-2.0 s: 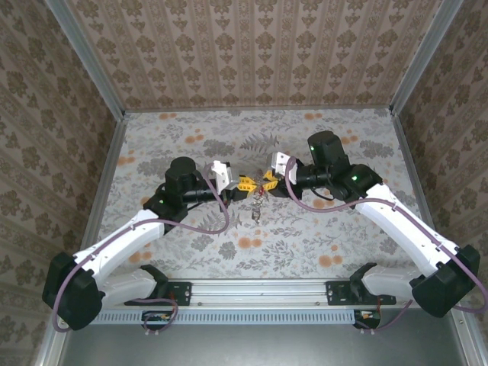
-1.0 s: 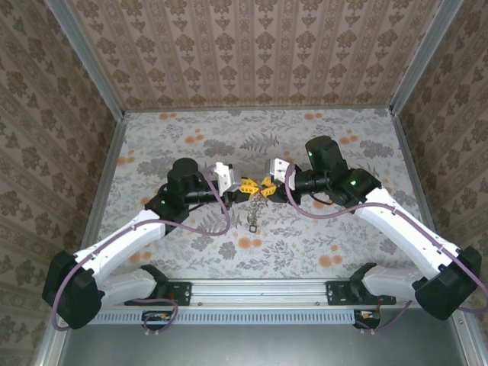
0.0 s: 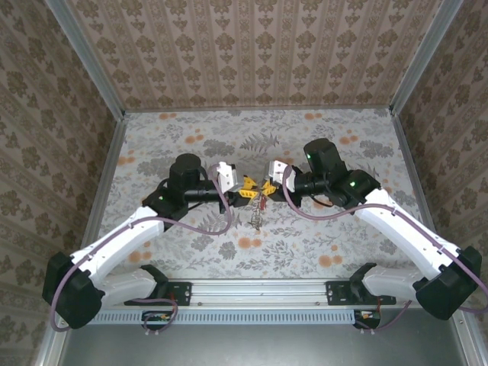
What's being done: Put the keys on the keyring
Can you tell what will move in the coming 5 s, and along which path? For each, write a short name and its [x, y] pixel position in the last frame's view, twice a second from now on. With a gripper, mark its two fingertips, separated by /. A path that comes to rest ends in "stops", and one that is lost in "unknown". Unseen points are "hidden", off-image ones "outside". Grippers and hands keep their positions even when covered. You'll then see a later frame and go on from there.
key with black tag: [256, 226] [256, 237] [256, 232] [256, 223] [252, 216] [250, 218] [257, 229] [260, 236] [257, 236] [266, 233] [251, 230]
robot's left gripper: [256, 188]/[257, 194] [258, 188]/[259, 195] [260, 189]/[260, 189] [261, 185]/[261, 185] [261, 185]/[261, 185] [256, 185]/[257, 193] [254, 186]/[254, 196] [260, 193]/[260, 193] stops
robot's right gripper: [263, 192]/[263, 191] [263, 194]/[263, 193] [264, 192]/[265, 188] [265, 187]/[266, 182] [263, 187]/[264, 181] [266, 190]/[266, 190] [263, 193]/[263, 193] [263, 194]/[263, 193] [266, 197]/[267, 192] [266, 196]/[267, 188] [265, 195]/[267, 186]

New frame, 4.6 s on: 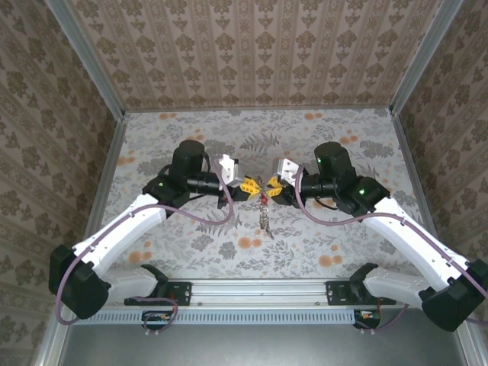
key with black tag: [269, 233] [247, 230] [246, 236] [249, 235] [249, 230] [260, 229] [272, 231] [265, 230] [256, 230] [260, 232] [254, 229]

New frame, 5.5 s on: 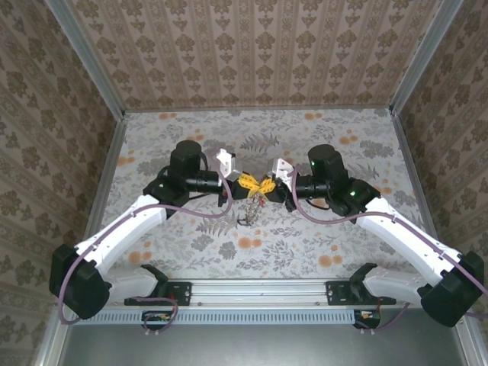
metal disc with keyrings: [254, 200] [251, 205] [249, 209] [250, 208] [248, 207] [248, 208] [249, 208] [250, 209] [250, 209] [248, 210] [252, 210]
key with red tag: [261, 201] [257, 205] [255, 209] [256, 208] [255, 207] [255, 209] [252, 204] [252, 204] [253, 205] [255, 211] [256, 207]
key with black tag: [242, 222] [245, 231] [247, 237] [249, 233] [250, 233] [248, 237] [247, 238] [248, 238] [248, 240] [243, 243] [253, 244]
robot's left gripper: [258, 187]/[258, 188] [247, 187]/[247, 199] [249, 185]/[250, 196] [252, 191]/[252, 198] [253, 196]/[253, 198] [252, 197]/[252, 197] [252, 193]/[252, 193] [252, 193]/[252, 193] [247, 196]/[247, 207] [253, 196]/[253, 203] [254, 197]/[254, 197]
robot's right gripper: [260, 190]/[260, 189] [260, 194]/[260, 193] [254, 199]/[254, 198] [252, 197]/[253, 196] [253, 198]/[253, 198] [253, 199]/[253, 198] [254, 200]/[255, 192] [254, 195]/[254, 194] [256, 199]/[256, 198] [255, 202]/[255, 201] [256, 202]/[257, 197]

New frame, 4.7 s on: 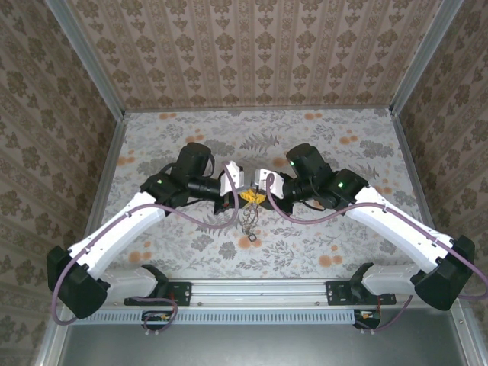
key with black tag: [252, 237] [253, 249] [246, 233] [248, 237] [250, 241] [252, 243] [252, 240] [251, 236] [252, 242] [250, 242] [248, 238]
robot's right gripper: [256, 201]/[256, 201] [257, 202]/[258, 197] [256, 199]/[256, 197] [265, 195]/[266, 189] [261, 200]/[263, 191] [261, 203]/[262, 196] [261, 199]/[261, 198] [262, 197]/[262, 196] [260, 198]/[260, 197] [260, 197]/[260, 196] [263, 199]/[264, 192]

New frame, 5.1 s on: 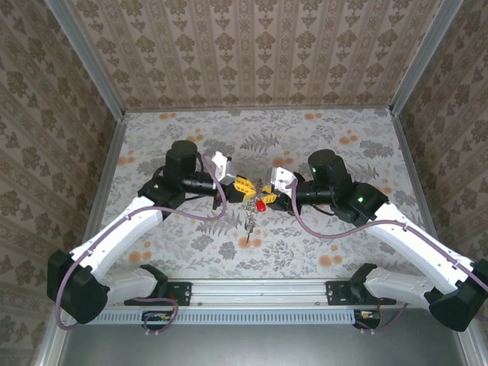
key with red tag: [260, 204] [262, 204] [263, 203] [265, 203] [260, 202] [258, 199] [262, 195] [261, 193] hidden hidden hidden
key with black tag: [248, 237] [256, 234] [265, 231] [273, 227] [250, 229] [250, 243] [256, 236] [253, 241] [258, 241] [262, 240] [256, 236]
robot's left gripper: [255, 192]/[255, 192] [255, 194]/[255, 194] [257, 192]/[257, 192] [258, 192]/[258, 192] [256, 192]/[256, 192] [254, 192]/[254, 192] [253, 196]/[253, 196] [254, 191]/[254, 191] [255, 196]/[255, 196] [258, 199]/[258, 199] [227, 169]/[232, 179]
robot's right gripper: [262, 199]/[263, 192] [260, 196]/[261, 191] [256, 193]/[257, 192] [264, 196]/[266, 188] [262, 208]/[264, 196] [253, 200]/[253, 199] [261, 197]/[261, 195] [259, 196]/[259, 194] [262, 195]/[262, 193] [263, 195]/[263, 193] [261, 186]/[261, 185]

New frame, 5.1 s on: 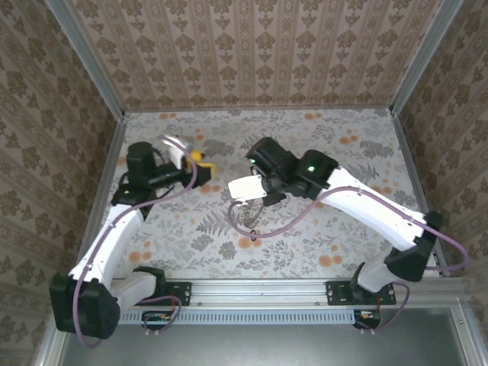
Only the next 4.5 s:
metal disc with keyrings: [252, 204] [206, 204] [197, 207] [229, 216] [254, 223] stops
key with black tag: [253, 235] [204, 230] [178, 223] [203, 228] [224, 233] stops
robot's left gripper: [206, 157]/[216, 167] [140, 171]/[162, 158] [137, 187]/[152, 167] [143, 194]/[159, 175] [146, 193]/[164, 175] [151, 181]/[177, 173] [137, 167]/[167, 162] [154, 177]/[181, 179] [144, 177]/[171, 177] [148, 172]/[175, 173]
robot's right gripper: [256, 186]/[256, 185] [211, 185]/[211, 183] [204, 197]/[203, 196] [251, 213]/[251, 212] [290, 225]/[290, 222] [302, 229]/[302, 224] [297, 190]/[318, 166] [328, 185]/[357, 183] [329, 177]/[355, 178] [328, 166]/[354, 167]

